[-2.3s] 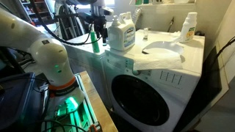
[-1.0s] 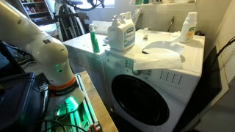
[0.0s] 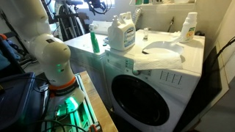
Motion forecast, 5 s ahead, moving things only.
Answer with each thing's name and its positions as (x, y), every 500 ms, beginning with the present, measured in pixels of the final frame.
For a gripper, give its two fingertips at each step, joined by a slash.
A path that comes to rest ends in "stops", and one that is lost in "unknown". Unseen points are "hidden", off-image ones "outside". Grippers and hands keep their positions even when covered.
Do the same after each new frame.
gripper: (104, 14)/(96, 15) (111, 27)/(103, 27) (111, 30)/(103, 30) (111, 30)/(104, 29) (113, 36)/(106, 36) (113, 41)/(105, 41) (114, 42)/(107, 42) (117, 44)/(111, 45) (116, 45)/(114, 45) (113, 39)/(111, 40) (110, 31)/(108, 31)

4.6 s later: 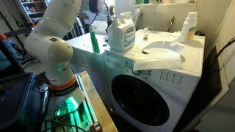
blue hand brush: (111, 39) (108, 38) (108, 40) (108, 40) (108, 40) (108, 40) (108, 40) (109, 39) (110, 36) (111, 27) (113, 17)
gripper: (112, 37)/(110, 37) (110, 31)/(107, 31) (110, 38)/(107, 38) (109, 37)/(103, 37) (109, 39)/(103, 40) (114, 39)/(107, 41) (113, 41)/(107, 42) (111, 42)/(109, 42) (110, 42)/(109, 42) (106, 29)/(105, 29) (108, 19)/(107, 19)

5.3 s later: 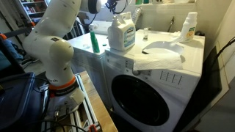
blue hand brush: (114, 10) hidden hidden hidden hidden (149, 1) (152, 16) (154, 31) (159, 35) (165, 38) (168, 44)
gripper: (112, 11)/(111, 12) (116, 2)/(115, 3) outside outside (141, 1)/(139, 1) (147, 4)/(145, 4) (154, 18)/(153, 18) (149, 34)/(148, 35) (152, 39)/(152, 39) (160, 40)/(159, 40) (164, 45)/(163, 45)

